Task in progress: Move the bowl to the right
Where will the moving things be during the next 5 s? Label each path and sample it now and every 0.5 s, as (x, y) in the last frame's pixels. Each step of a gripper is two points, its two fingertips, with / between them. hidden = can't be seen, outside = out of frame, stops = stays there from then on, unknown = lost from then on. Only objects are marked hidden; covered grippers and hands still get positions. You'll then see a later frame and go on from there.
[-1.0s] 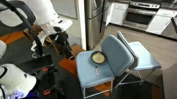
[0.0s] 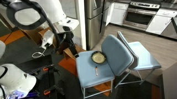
gripper: (78, 56)/(74, 49) (90, 54)/(86, 47) (98, 55)/(94, 49) (100, 59)/(96, 53) (100, 60)/(96, 53) (99, 64)/(96, 57) (99, 64)/(96, 58) (98, 65)/(96, 58) (98, 64)/(97, 60) (99, 63)/(98, 62) (100, 65)/(100, 64)

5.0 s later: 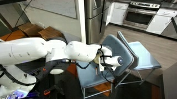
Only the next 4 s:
dark-rimmed cream bowl: (100, 59) (102, 62) (104, 65) (104, 66) (103, 68) stops
gripper: (100, 65)/(100, 64) (103, 69)/(103, 68) (104, 71)/(104, 71) (104, 74)/(104, 73) (103, 76)/(103, 75) (102, 78)/(102, 75) (102, 79)/(102, 73) (102, 79)/(102, 71) (102, 77)/(101, 69)

